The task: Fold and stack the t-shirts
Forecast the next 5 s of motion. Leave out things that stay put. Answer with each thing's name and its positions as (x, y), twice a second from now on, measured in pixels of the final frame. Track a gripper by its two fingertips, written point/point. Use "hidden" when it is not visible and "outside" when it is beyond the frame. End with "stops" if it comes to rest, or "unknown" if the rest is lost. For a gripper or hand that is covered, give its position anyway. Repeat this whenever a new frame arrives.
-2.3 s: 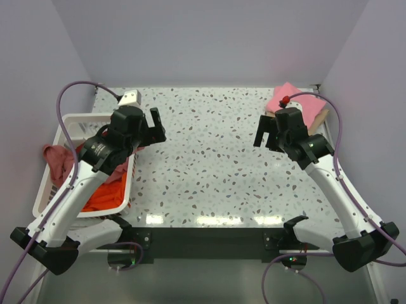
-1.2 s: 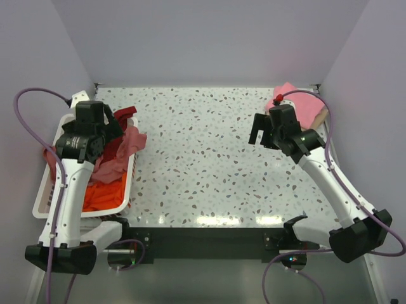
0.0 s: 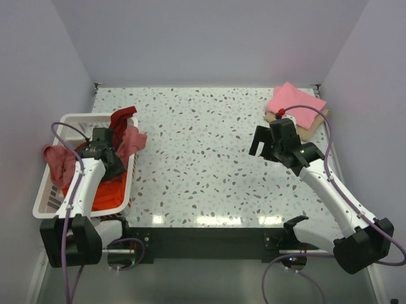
dusty rose t-shirt: (95, 160) (95, 160) (101, 141) (109, 117) (168, 101) (207, 143) (218, 165) (218, 165) (217, 164) (215, 160) (228, 159)
dark red t-shirt: (108, 137) (108, 137) (105, 141) (101, 146) stops
robot's left gripper: (110, 179)/(119, 173) (116, 176)/(116, 176) (97, 127)/(97, 127) (99, 72)/(99, 72) (144, 26)/(144, 26) (197, 105)/(208, 104) (202, 153)/(220, 158) (209, 186)/(225, 194) (208, 195)/(223, 204) (212, 199)/(212, 199) (180, 148)/(181, 148)
robot's right gripper: (251, 149)/(272, 155) (251, 149)/(273, 155) (251, 149)/(273, 155) (247, 139)/(269, 143) (249, 140)/(271, 143) (263, 147)/(286, 152) (252, 178)/(272, 180) (239, 181)/(256, 185) (232, 186)/(248, 189) (240, 186)/(241, 186) (284, 143)/(284, 143)

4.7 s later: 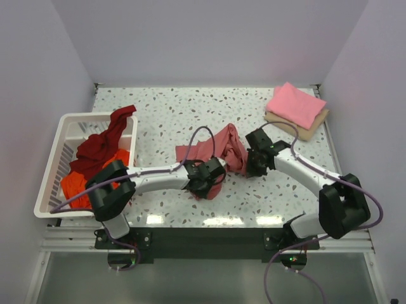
dusty rose t-shirt: (215, 158) (234, 159) (236, 147) (239, 132) (242, 152) (234, 144) (233, 143) (233, 143) (234, 143) (237, 136) (237, 136)
robot's left gripper: (202, 194)/(202, 194) (172, 140)/(172, 141) (144, 113)/(144, 113) (125, 96)/(126, 96) (164, 86)/(165, 86) (174, 83)/(196, 86) (163, 146)/(185, 148) (172, 166)/(192, 168) (176, 165)/(196, 167) (190, 143)/(209, 146) (164, 149)/(184, 149)
robot's right gripper: (248, 175)/(248, 175) (301, 142)/(301, 142) (330, 129)/(330, 129) (369, 117)/(369, 117) (353, 98)/(353, 98) (305, 102)/(327, 111) (268, 157)/(287, 166) (255, 170)/(273, 178) (254, 176)/(272, 184) (263, 159)/(280, 169) (262, 151)/(279, 161)

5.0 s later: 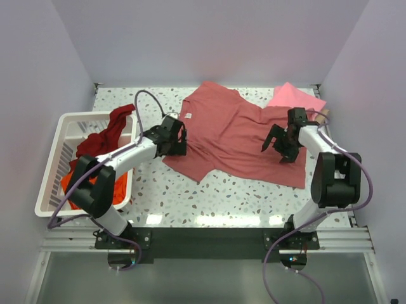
dusty rose t-shirt: (237, 136) (237, 136) (237, 136) (237, 139) (237, 139) (237, 139) (237, 139) (236, 137) (236, 131) (243, 132) (240, 132)
robot's left gripper: (162, 151)/(182, 151) (159, 158)/(174, 158) (161, 159)/(169, 159) (165, 160)/(165, 160) (167, 159)/(167, 159) (167, 157)/(167, 157) (165, 157)/(165, 157) (162, 157)/(162, 157) (160, 143)/(160, 143) (154, 124)/(154, 124) (121, 63)/(121, 63)
robot's right gripper: (262, 151)/(279, 161) (267, 154)/(285, 165) (271, 160)/(289, 171) (280, 172)/(299, 185) (283, 185)/(297, 198) (289, 188)/(299, 198) (293, 190)/(299, 196) (295, 192)/(295, 192) (307, 168)/(307, 168) (326, 157)/(326, 157) (370, 105)/(370, 105)

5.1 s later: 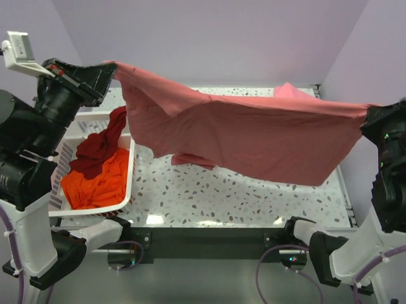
dusty rose t-shirt: (240, 132) (237, 148) (231, 92) (216, 98) (229, 148) (234, 160) (234, 164) (233, 165) (233, 165) (233, 161) (229, 148)
robot's left gripper: (113, 60)/(113, 60) (143, 43)/(143, 43) (156, 17)/(156, 17) (74, 19)/(74, 19) (77, 42)/(77, 42) (176, 54)/(177, 54) (174, 76)/(194, 74) (176, 125)/(195, 123) (177, 147)/(195, 144) (179, 141)/(196, 138) (183, 118)/(200, 116)
robot's right gripper: (376, 105)/(376, 105) (346, 94)/(346, 94) (350, 63)/(350, 63) (374, 74)/(374, 74) (390, 97)/(390, 97) (324, 98)/(324, 98) (298, 92)/(315, 105) (256, 145)/(275, 153) (256, 159)/(275, 167) (255, 161)/(274, 169) (254, 147)/(272, 154)

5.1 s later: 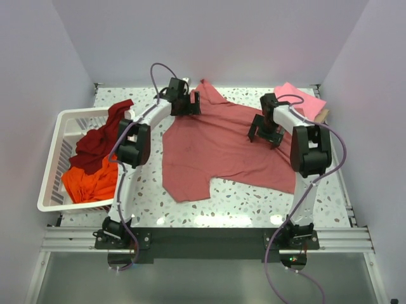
robot's left gripper: (184, 114)/(201, 112) (168, 108)/(188, 106) (151, 148)/(171, 145) (145, 150)/(166, 146) (145, 156)/(166, 153) (165, 164)/(186, 165) (166, 179)/(184, 180) (177, 179)/(189, 179) (180, 180)/(180, 180) (179, 176)/(179, 176) (179, 151)/(185, 151)
robot's right gripper: (252, 141)/(270, 148) (243, 132)/(263, 136) (202, 184)/(219, 180) (206, 193)/(217, 191) (208, 195)/(208, 195) (213, 172)/(213, 172) (219, 166)/(219, 166) (218, 165)/(218, 165) (220, 168)/(220, 168) (223, 173)/(223, 173) (224, 172)/(224, 172)

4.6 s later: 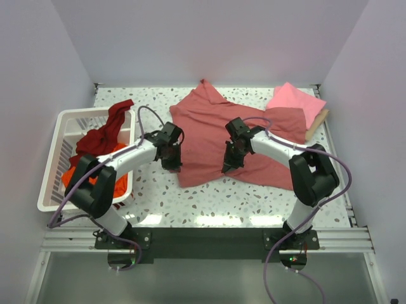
robot's left gripper: (180, 170)/(180, 170) (173, 158)/(184, 157) (173, 175)/(183, 175) (178, 179)/(186, 179) (181, 181)/(181, 181) (173, 188)/(173, 188) (172, 193)/(172, 193) (171, 194)/(171, 194) (170, 191)/(170, 191) stops
robot's right gripper: (223, 172)/(223, 172) (223, 171)/(223, 171) (223, 171)/(223, 171) (222, 173)/(222, 173) (218, 178)/(218, 178) (218, 190)/(229, 192) (250, 174)/(266, 184) (287, 175)/(296, 185) (304, 186)/(311, 194) (303, 189)/(308, 195) (304, 186)/(309, 192)

